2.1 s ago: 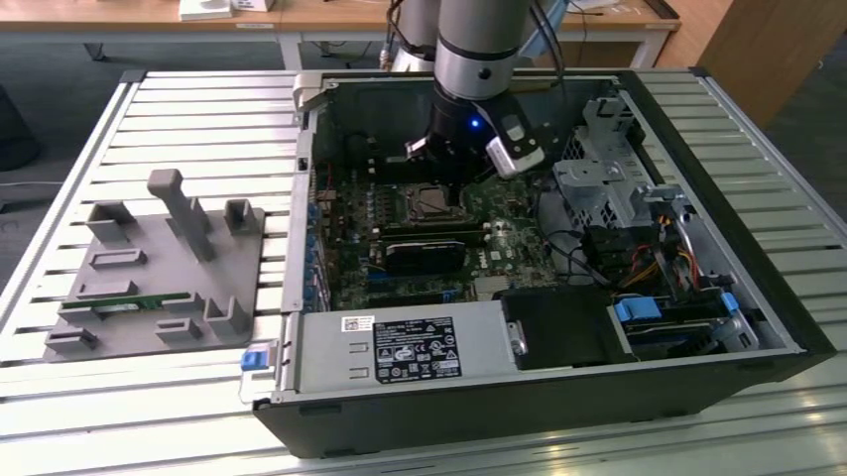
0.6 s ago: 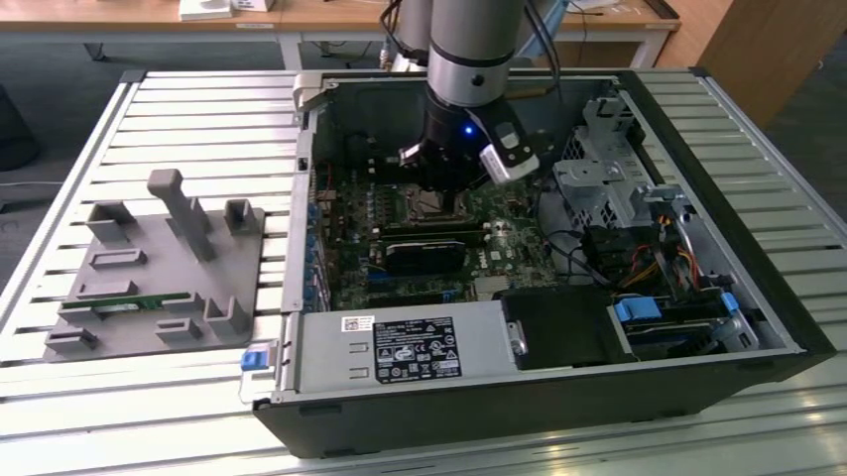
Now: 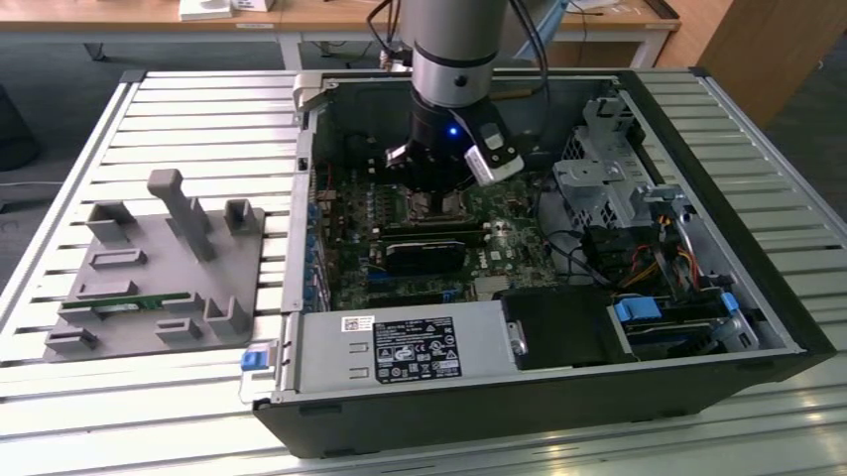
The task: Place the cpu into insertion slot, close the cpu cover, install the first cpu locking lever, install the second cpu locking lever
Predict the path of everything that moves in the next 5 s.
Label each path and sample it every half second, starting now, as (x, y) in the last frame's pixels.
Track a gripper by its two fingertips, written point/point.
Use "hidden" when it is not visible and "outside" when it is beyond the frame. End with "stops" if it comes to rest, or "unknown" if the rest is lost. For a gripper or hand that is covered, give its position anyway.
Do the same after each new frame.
gripper: (434, 216)/(434, 216) (433, 217)/(433, 217) (433, 216)/(432, 216) (427, 219)/(427, 219) (421, 222)/(421, 222) (420, 225)/(420, 225) (418, 224)/(418, 224) (417, 225)/(416, 225) stops

